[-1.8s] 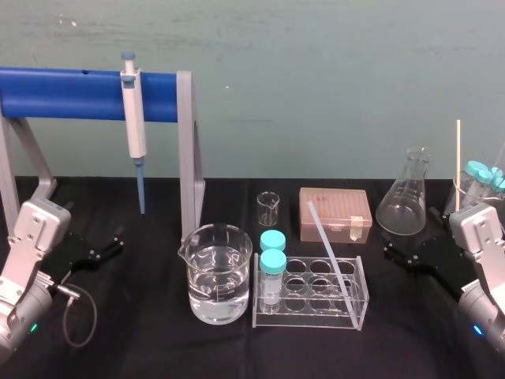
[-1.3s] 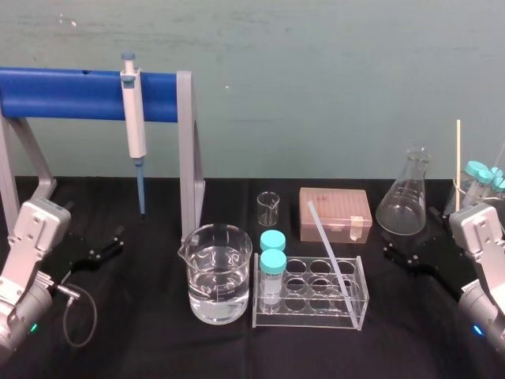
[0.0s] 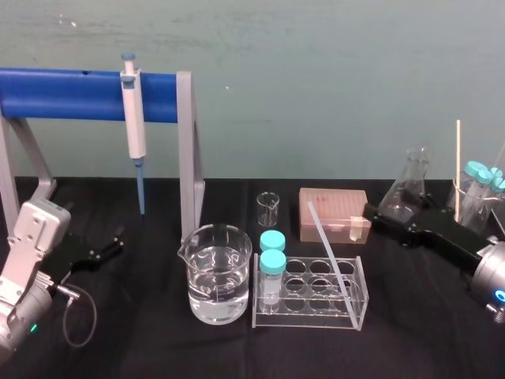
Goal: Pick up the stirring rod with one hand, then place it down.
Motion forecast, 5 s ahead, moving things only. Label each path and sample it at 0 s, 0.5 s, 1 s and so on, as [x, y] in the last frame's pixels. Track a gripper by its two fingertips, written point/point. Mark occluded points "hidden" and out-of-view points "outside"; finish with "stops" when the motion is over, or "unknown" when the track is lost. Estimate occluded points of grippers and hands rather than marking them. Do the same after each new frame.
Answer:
translucent white stirring rod: [333, 265] [333, 265] [333, 265] [333, 265] [333, 265] [334, 261] [339, 246] [343, 230] [349, 209] [358, 165] [366, 121]
robot's right gripper: [364, 210]/[399, 196] [318, 238]/[348, 216] [299, 251]/[329, 225] [296, 248]/[326, 223] [300, 244]/[321, 227] [310, 238]/[316, 233] [312, 233]/[315, 230] [323, 212]/[326, 210] [342, 175]/[345, 172] [360, 95]/[364, 93] [358, 94]/[362, 91]

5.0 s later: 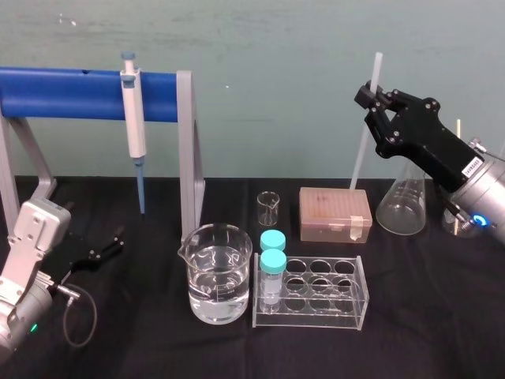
translucent white stirring rod: [366, 121] [364, 131] [363, 134] [363, 135] [362, 135] [362, 138] [361, 172] [357, 204] [351, 229] [346, 247] [342, 257]
robot's right gripper: [358, 94]/[362, 91] [355, 103]/[359, 100] [354, 106]/[357, 104] [353, 108]/[357, 105] [352, 108]/[356, 105] [353, 108]/[356, 105] [353, 142]/[356, 139] [349, 183]/[352, 180] [339, 201]/[341, 199] [331, 224]/[334, 221] [329, 233]/[331, 231]

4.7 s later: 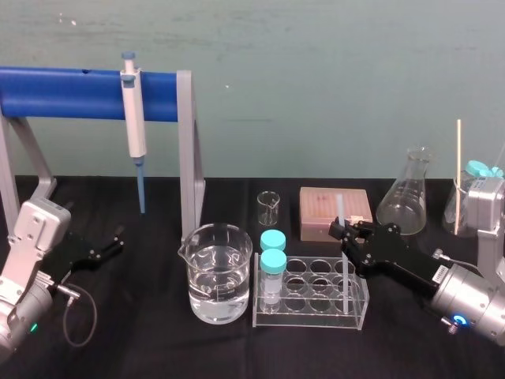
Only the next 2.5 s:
translucent white stirring rod: [343, 253] [342, 259] [335, 261] [332, 265] stops
robot's right gripper: [330, 229]/[333, 227] [329, 234]/[331, 232] [324, 235]/[332, 228] [316, 241]/[337, 220] [378, 196]/[420, 186] [385, 207]/[428, 199]

